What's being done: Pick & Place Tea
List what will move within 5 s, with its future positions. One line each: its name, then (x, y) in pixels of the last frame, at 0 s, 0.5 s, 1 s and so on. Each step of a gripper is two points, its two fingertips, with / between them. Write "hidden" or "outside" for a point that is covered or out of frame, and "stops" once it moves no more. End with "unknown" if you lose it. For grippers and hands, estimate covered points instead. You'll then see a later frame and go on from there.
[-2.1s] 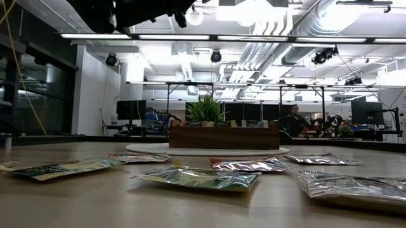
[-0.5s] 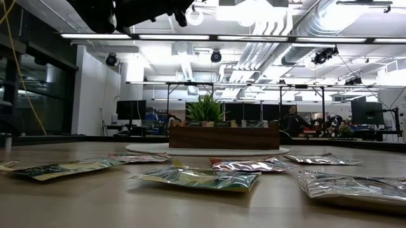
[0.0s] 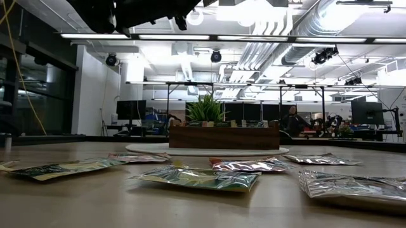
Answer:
brown tea packet: hidden (237, 32) (252, 72) (257, 103) (259, 117) hidden hidden hidden hidden hidden hidden
robot's left gripper: outside outside (196, 0)/outside (197, 8)/(192, 1) (197, 13)/(192, 7) (198, 15)/(193, 9) (204, 36)/(199, 29) (229, 67)/(223, 62) (283, 98)/(283, 98) (292, 142)/(293, 144) (289, 142)/(290, 145)
robot's right gripper: outside (251, 30)/(251, 30) (264, 68)/(264, 68) (267, 99)/(267, 99) (271, 109)/(271, 109) (272, 108)/(270, 110) (283, 77)/(284, 80) (314, 76)/(317, 82) (325, 90)/(327, 96) (328, 96)/(329, 100) (334, 96)/(335, 101)

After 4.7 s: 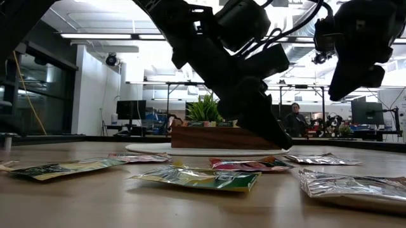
brown tea packet: (320, 160) (320, 157) (320, 154) (317, 153) (317, 154) (317, 155) (320, 157) (326, 158) (326, 146) (304, 113) (270, 87)
robot's left gripper: (287, 145)/(287, 148) (289, 142)/(290, 145) (288, 161)/(289, 165) (283, 162)/(284, 166) (282, 162)/(283, 167) (282, 162)/(283, 167) (282, 162)/(283, 167) (279, 154)/(279, 156) (258, 79)/(256, 76) (218, 91)/(215, 89) (182, 81)/(181, 76)
robot's right gripper: (332, 96)/(333, 101) (334, 96)/(336, 101) (334, 91)/(340, 97) (351, 121)/(370, 133) (342, 143)/(368, 158) (333, 153)/(352, 164) (345, 160)/(346, 160) (360, 166)/(360, 166) (363, 155)/(363, 155) (315, 94)/(315, 94) (279, 81)/(279, 81)

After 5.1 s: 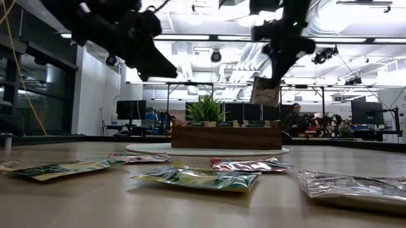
brown tea packet: (265, 92) (258, 110) (256, 109) (255, 108) (256, 109) (259, 110) (259, 111) (259, 113) hidden hidden hidden
robot's left gripper: (177, 76)/(176, 72) (168, 63)/(167, 59) (168, 63)/(167, 58) (167, 63)/(166, 58) (167, 63)/(166, 58) (167, 63)/(166, 57) (167, 63)/(166, 57) (167, 63)/(166, 57) (167, 62)/(166, 57) (164, 66)/(162, 61) (160, 57)/(155, 50)
robot's right gripper: (273, 85)/(273, 85) (264, 100)/(264, 100) (262, 100)/(262, 100) (261, 99)/(261, 99) (263, 100)/(263, 100) (265, 100)/(265, 100) (268, 100)/(268, 100) (268, 100)/(268, 100) (268, 101)/(264, 99) (275, 81)/(273, 81) (295, 58)/(294, 61)

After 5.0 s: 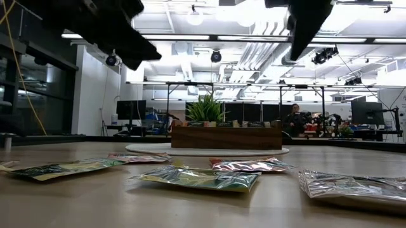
brown tea packet: (360, 189) (360, 189) (360, 189) (360, 189) (360, 189) (363, 187) (365, 187) stops
robot's left gripper: (160, 57)/(155, 50) (186, 59)/(179, 48) (279, 74)/(284, 61) (358, 122)/(393, 114) (339, 168)/(367, 171) (314, 210)/(337, 223) outside outside (308, 227)/outside (311, 227)/outside (326, 203)/(345, 215)
robot's right gripper: (295, 58)/(294, 61) (333, 47)/(326, 54) (391, 105)/(372, 111) (380, 77)/(364, 88) (377, 76)/(362, 87) (402, 54)/(385, 75) outside (401, 152)/(402, 170) (391, 166)/(396, 188) (395, 182)/(395, 183) (400, 194)/(400, 194)

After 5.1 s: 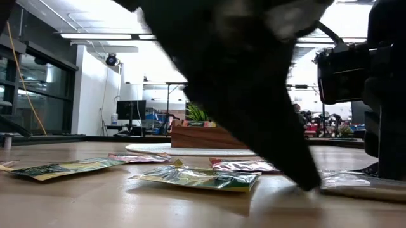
brown tea packet: (366, 185) (379, 179) (395, 174) (333, 144) (272, 114) (259, 112) (258, 117) (259, 122) (260, 127) stops
robot's left gripper: (299, 185)/(309, 194) (232, 52)/(232, 51) (148, 88)/(145, 87) (112, 69)/(107, 66) (102, 59)/(97, 52) (107, 52)/(104, 46) (107, 52)/(104, 46) (107, 53)/(104, 46) (107, 56)/(104, 48) (113, 80)/(108, 75) (166, 105)/(158, 104)
robot's right gripper: (401, 196)/(401, 196) outside outside (303, 96)/(303, 96) (267, 90)/(267, 90) (261, 102)/(261, 102) (263, 110)/(263, 110) (264, 111)/(264, 111) (271, 110)/(271, 110) (285, 74)/(287, 79) (298, 61)/(301, 68)

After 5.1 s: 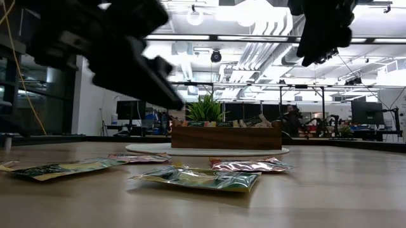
red tea packet: (251, 165) (251, 165) (251, 165) (251, 165) (251, 165) (255, 165) (261, 165) (261, 165) (262, 165) (263, 159) (265, 128)
robot's left gripper: (181, 110)/(173, 110) (211, 135)/(203, 137) (221, 141)/(217, 145) (226, 138)/(222, 140) (224, 151)/(220, 154) (224, 181)/(220, 188) (221, 188)/(218, 195) (221, 188)/(218, 195) (221, 189)/(217, 196) (216, 153)/(210, 154) (204, 34)/(198, 31)
robot's right gripper: (299, 59)/(304, 67) (303, 83)/(318, 92) (293, 95)/(312, 105) (296, 96)/(315, 106) (297, 96)/(317, 107) (291, 103)/(316, 117) (281, 145)/(311, 160) (264, 158)/(292, 174) (287, 172)/(289, 173) (301, 178)/(301, 178) (302, 163)/(302, 163)

